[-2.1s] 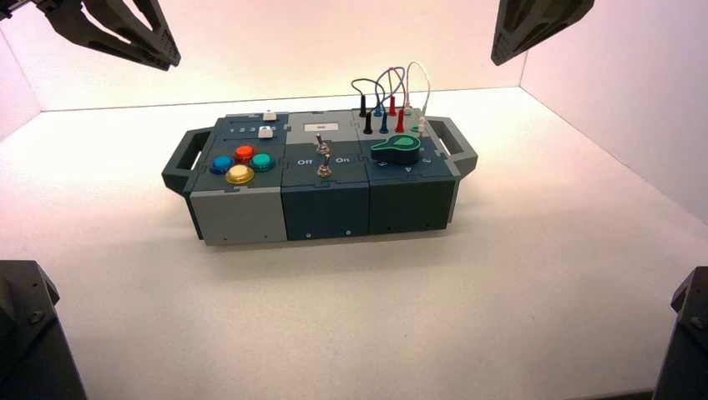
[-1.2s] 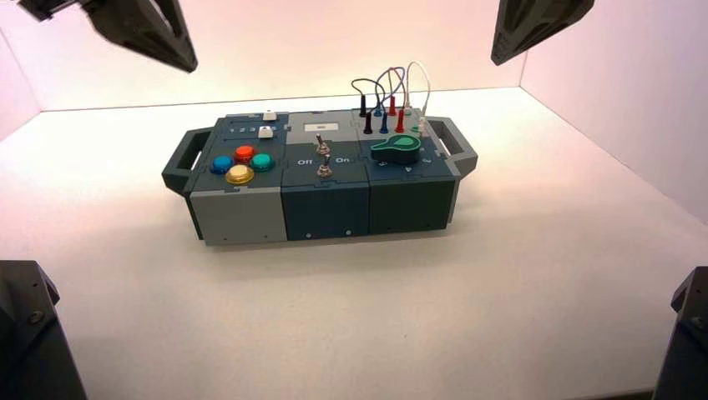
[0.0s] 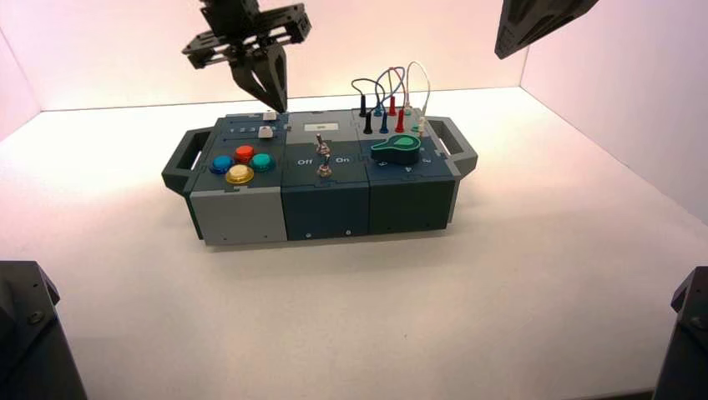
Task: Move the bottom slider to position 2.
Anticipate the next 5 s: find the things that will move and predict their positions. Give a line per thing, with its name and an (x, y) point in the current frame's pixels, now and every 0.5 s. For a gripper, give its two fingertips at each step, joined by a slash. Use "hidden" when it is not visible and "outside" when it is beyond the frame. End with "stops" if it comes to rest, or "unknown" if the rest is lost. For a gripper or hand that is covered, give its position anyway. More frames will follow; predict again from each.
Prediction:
white slider knob: (265, 133) (264, 133) (262, 133) (259, 133) (254, 133) (248, 133) (243, 133) (238, 134) (232, 134) stops
robot's left gripper: (285, 102)/(285, 102) (286, 119)/(286, 119) (278, 127)/(278, 127) (275, 127)/(275, 127) (270, 128)/(271, 128) (261, 130)/(261, 130) (257, 130)/(257, 130) (254, 131)/(254, 131) (241, 128)/(241, 128) (231, 120)/(231, 120) (222, 117)/(222, 117)

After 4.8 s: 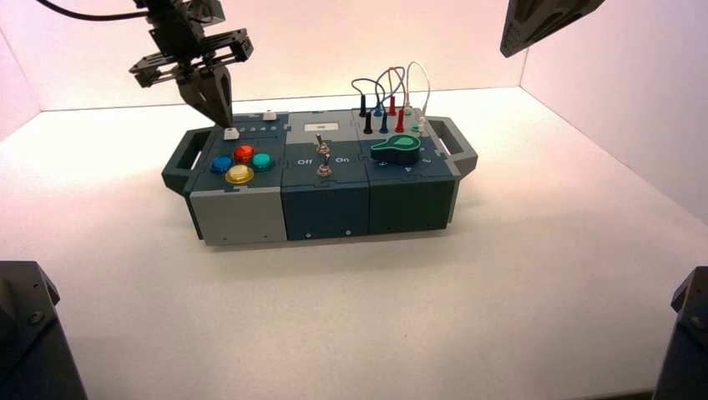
robot's left gripper: (228, 120)/(228, 120) (213, 120)/(213, 120) (217, 126)/(217, 126) (224, 126)/(224, 126) (225, 130)/(225, 130) stops

